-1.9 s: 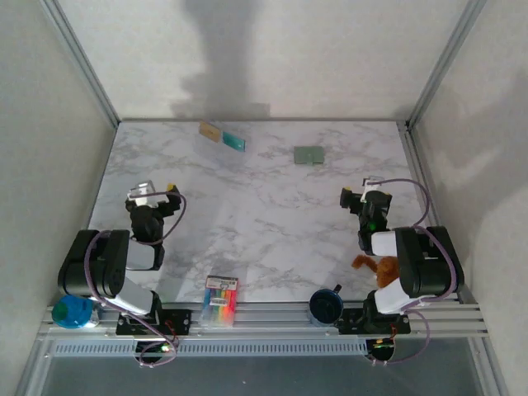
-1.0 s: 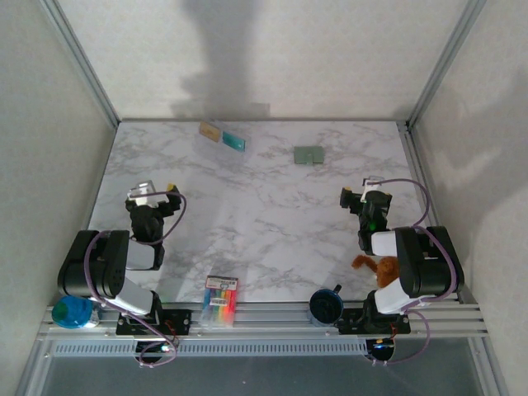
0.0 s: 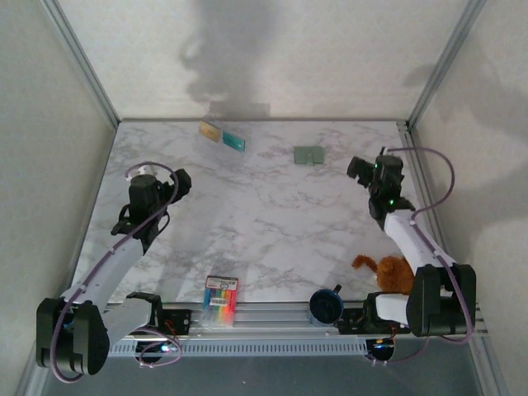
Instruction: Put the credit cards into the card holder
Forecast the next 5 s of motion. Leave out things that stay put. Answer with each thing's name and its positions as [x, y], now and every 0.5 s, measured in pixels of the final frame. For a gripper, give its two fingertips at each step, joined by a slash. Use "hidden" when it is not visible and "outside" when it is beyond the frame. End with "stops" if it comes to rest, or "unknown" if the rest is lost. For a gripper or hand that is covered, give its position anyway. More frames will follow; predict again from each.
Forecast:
robot's left gripper: [157, 188]/[181, 174] [160, 207]/[180, 189] [147, 217]/[165, 196] [158, 218]/[175, 197] [169, 223]/[186, 204] [184, 226]/[205, 211] [206, 229]/[229, 221] [212, 224]/[237, 219] [209, 220]/[233, 213] [201, 220]/[224, 211] [197, 219]/[221, 210]
robot's right gripper: [359, 162]/[386, 173] [292, 183]/[315, 188] [239, 182]/[259, 182] [233, 162]/[253, 163] [237, 154]/[256, 155] [242, 146]/[256, 149] [239, 140]/[253, 142] [244, 141]/[252, 143] [241, 152]/[246, 153] [247, 137]/[258, 140] [247, 131]/[254, 133]

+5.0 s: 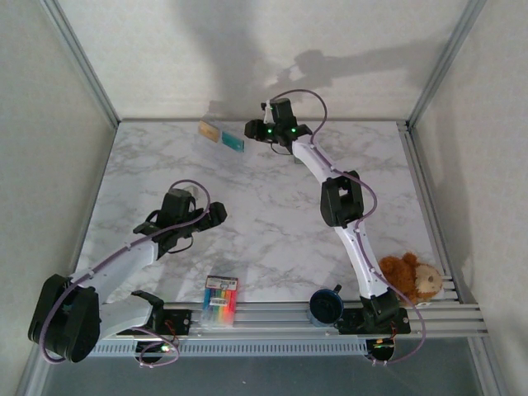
clear plastic card stand: [222, 144] [222, 144] [222, 144] [227, 143] [248, 156] [266, 168] [271, 173] [278, 176] stops
gold credit card: [210, 131] [210, 131] [210, 131] [220, 128] [245, 139] [265, 150] [270, 155] [273, 158] stops
teal credit card: [233, 142] [233, 142] [233, 142] [238, 144] [256, 159] [272, 173] [280, 177] [286, 181] stops
green card holder wallet: [309, 155] [309, 155] [309, 155] [309, 155] [309, 155] [309, 155] [309, 155] [309, 155] [309, 155] [309, 155] [316, 173]
robot's right gripper: [247, 131]/[254, 132] [247, 136]/[252, 137] [246, 138]/[249, 138] [253, 145]/[254, 145] [270, 169]/[270, 169] [284, 178]/[284, 178] [295, 183]/[295, 183] [300, 175]/[306, 174] [301, 154]/[312, 154] [305, 162]/[314, 161] [313, 174]/[319, 173]

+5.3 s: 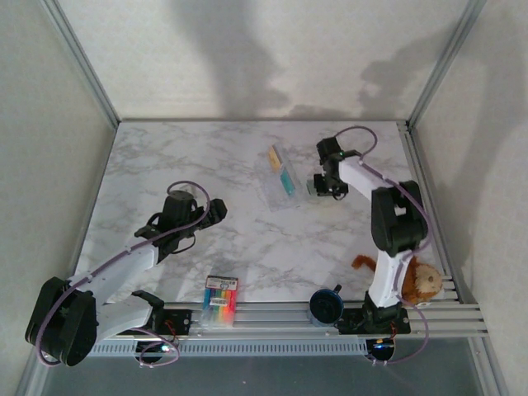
green card holder wallet: [322, 186] [308, 232] [290, 248] [290, 247] [279, 246] [261, 245] [260, 246] [251, 247] [248, 245] [247, 243] [245, 240]
robot's left gripper: [197, 216]/[221, 206] [208, 217]/[230, 209] [199, 225]/[218, 213] [228, 233]/[247, 228] [249, 241]/[265, 239] [242, 245]/[256, 244] [250, 248]/[255, 247] [240, 246]/[253, 244] [238, 249]/[240, 249] [239, 240]/[239, 240] [237, 240]/[237, 240]
robot's right gripper: [323, 193]/[328, 193] [315, 237]/[319, 235] [265, 242]/[271, 237] [301, 244]/[312, 246] [289, 244]/[296, 246] [272, 243]/[277, 244] [272, 245]/[278, 246] [263, 243]/[266, 244] [255, 243]/[257, 243] [245, 243]/[254, 240] [249, 238]/[249, 238]

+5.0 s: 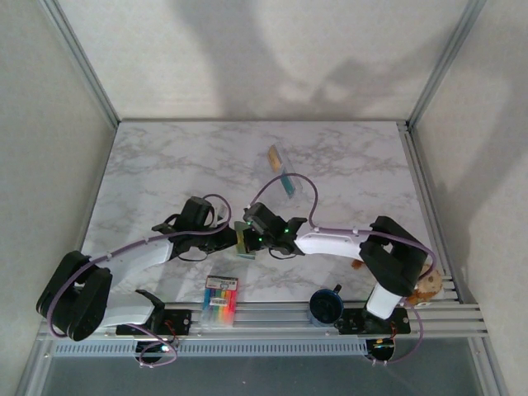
green card holder wallet: [245, 240] [245, 243] [245, 245] [246, 246] [244, 246] [242, 247] [239, 246] [233, 246] [238, 245] [243, 244] [248, 244]
robot's left gripper: [237, 240]/[237, 240] [236, 237]/[236, 237] [228, 243]/[240, 238] [228, 244]/[243, 238] [224, 239]/[239, 231] [226, 237]/[240, 229] [224, 235]/[238, 228] [230, 239]/[241, 231] [230, 240]/[240, 234] [228, 238]/[238, 232] [228, 239]/[233, 236]
robot's right gripper: [249, 238]/[249, 238] [259, 236]/[259, 236] [259, 238]/[259, 238] [246, 234]/[246, 234] [254, 234]/[254, 234] [247, 233]/[247, 233] [244, 230]/[244, 230] [244, 228]/[244, 228] [246, 228]/[246, 228] [272, 235]/[272, 235] [288, 237]/[288, 237]

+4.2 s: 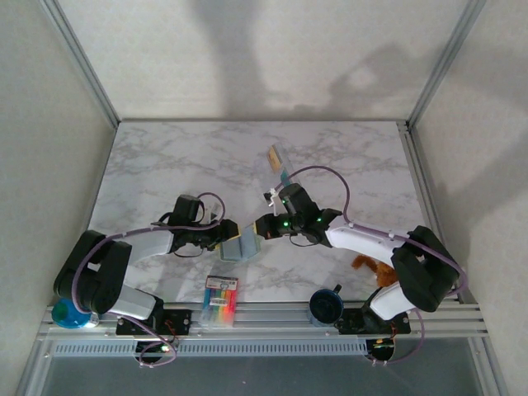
green card holder wallet: [240, 244] [245, 244] [250, 244] [254, 244] stops
robot's right gripper: [255, 228]/[255, 228] [279, 237]/[279, 237] [289, 237]/[289, 237] [252, 236]/[269, 231] [237, 250]/[254, 247] [241, 248]/[259, 244] [259, 239]/[279, 236] [240, 250]/[263, 243] [251, 246]/[275, 239] [237, 249]/[259, 240] [242, 251]/[264, 242]

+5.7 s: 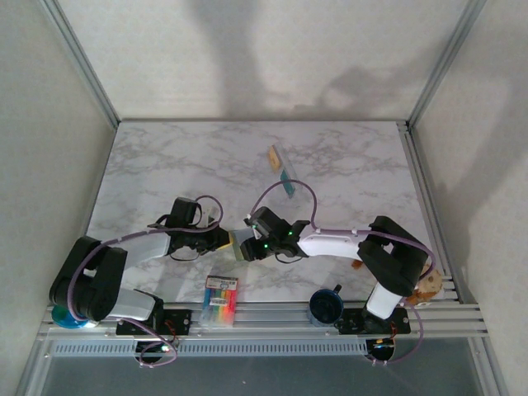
robot's left gripper: [231, 241]/[231, 241] [230, 243]/[230, 243] [230, 243]/[230, 243] [230, 242]/[230, 242] [230, 243]/[230, 243] [230, 244]/[230, 244] [228, 237]/[230, 236] [227, 225]/[234, 221] [215, 217]/[224, 213] [209, 224]/[220, 220] [208, 229]/[219, 224]
robot's right gripper: [245, 251]/[256, 247] [243, 251]/[261, 245] [240, 252]/[259, 244] [253, 245]/[270, 239] [275, 235]/[293, 231] [251, 240]/[270, 233] [248, 238]/[265, 234] [279, 174]/[300, 176] [278, 177]/[298, 174] [279, 183]/[298, 187] [277, 159]/[300, 158]

